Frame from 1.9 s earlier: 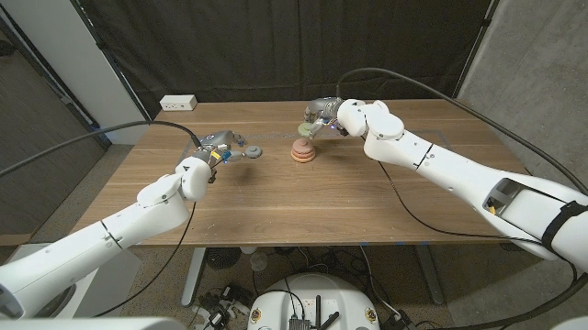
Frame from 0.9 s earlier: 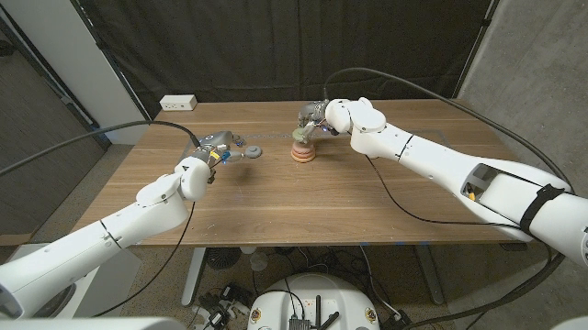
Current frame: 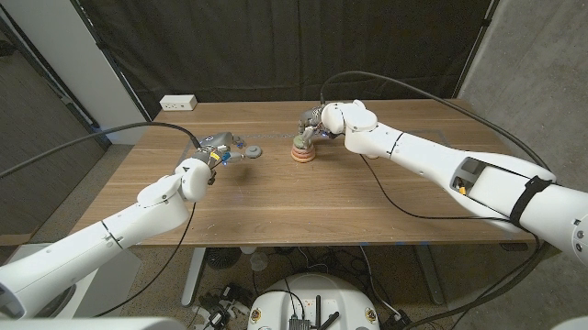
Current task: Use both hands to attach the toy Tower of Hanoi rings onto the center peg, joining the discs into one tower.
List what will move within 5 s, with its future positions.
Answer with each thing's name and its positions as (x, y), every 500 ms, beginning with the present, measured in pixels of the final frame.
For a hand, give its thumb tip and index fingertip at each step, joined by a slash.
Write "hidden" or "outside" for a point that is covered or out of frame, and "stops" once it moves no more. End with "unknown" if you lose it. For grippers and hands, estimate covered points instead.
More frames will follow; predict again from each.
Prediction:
right hand: (304, 146)/(300, 133) (305, 147)/(301, 135) (307, 146)/(302, 134) (309, 146)/(302, 134) (309, 144)/(304, 132) (311, 142)/(307, 129) (315, 140)/(312, 127) (322, 138)/(319, 124) (331, 137)/(329, 121) (347, 137)/(345, 120) (362, 137)/(359, 121)

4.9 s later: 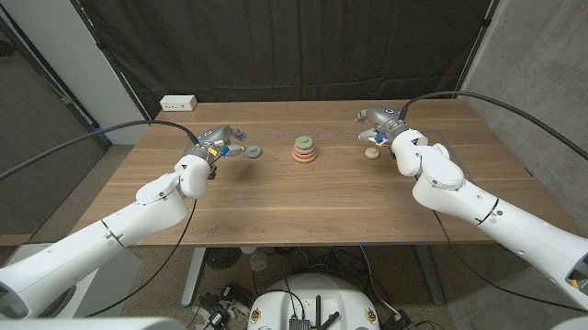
right hand: (359, 137)/(356, 121) (372, 139)/(370, 123) (380, 143)/(379, 126) (382, 145)/(381, 128) (382, 147)/(382, 130) (382, 148)/(381, 131) (381, 149)/(380, 132) (379, 150)/(378, 133) stops

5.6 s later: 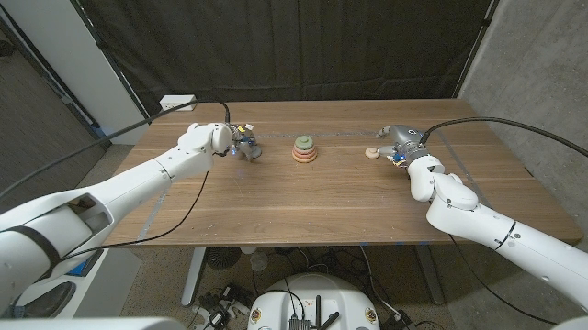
blue-gray ring: (253, 151) (254, 151) (254, 150) (255, 150) (255, 150) (253, 150) (251, 150) (250, 145) (250, 138) (251, 131) (252, 126)
left hand: (249, 159)/(255, 143) (251, 158)/(256, 143) (252, 157)/(257, 143) (253, 157)/(257, 143) (252, 157)/(257, 143) (249, 158)/(255, 143) (247, 158)/(254, 144) (246, 153)/(253, 138) (245, 145)/(253, 131) (246, 137)/(253, 124) (247, 133)/(255, 118)

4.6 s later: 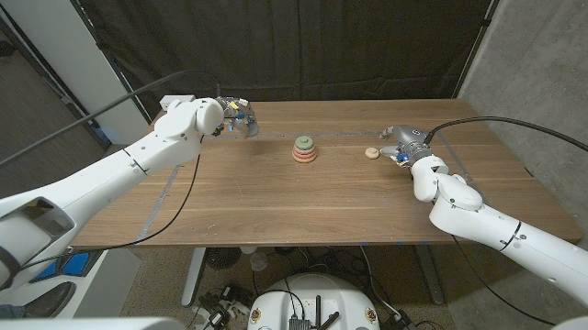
blue-gray ring: (251, 129) (253, 125) (261, 122) (272, 120) (283, 119) (293, 121) (299, 124) (303, 129) (305, 133) stops
left hand: (246, 136)/(254, 122) (247, 132)/(255, 116) (256, 129)/(264, 114) (266, 127)/(274, 112) (276, 126)/(286, 112) (285, 128)/(295, 113) (292, 131)/(302, 116) (297, 135)/(306, 121) (299, 139)/(308, 125) stops

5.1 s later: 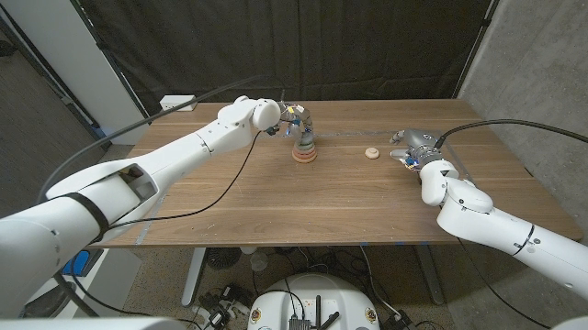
left hand: (300, 143)/(309, 129) (298, 143)/(308, 129) (296, 144)/(307, 130) (296, 145)/(306, 130) (294, 146)/(304, 131) (290, 145)/(298, 129) (283, 143)/(289, 126) (275, 143)/(279, 125) (267, 146)/(268, 128) (258, 150)/(256, 132) (252, 152)/(249, 135)

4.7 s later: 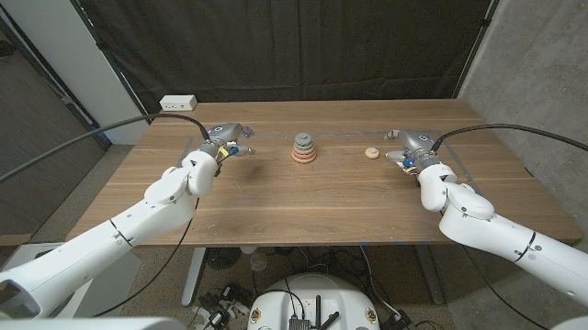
left hand: (254, 151)/(252, 134) (250, 153)/(247, 136) (247, 155)/(244, 139) (249, 157)/(245, 141) (246, 159)/(243, 143) stops
right hand: (386, 155)/(385, 137) (386, 156)/(385, 138) (385, 156)/(385, 138) (384, 154)/(383, 137) (379, 151)/(378, 133) (372, 148)/(372, 131) (368, 145)/(368, 129) (365, 144)/(367, 128) (365, 146)/(369, 129) (366, 150)/(372, 133) (367, 153)/(371, 138)

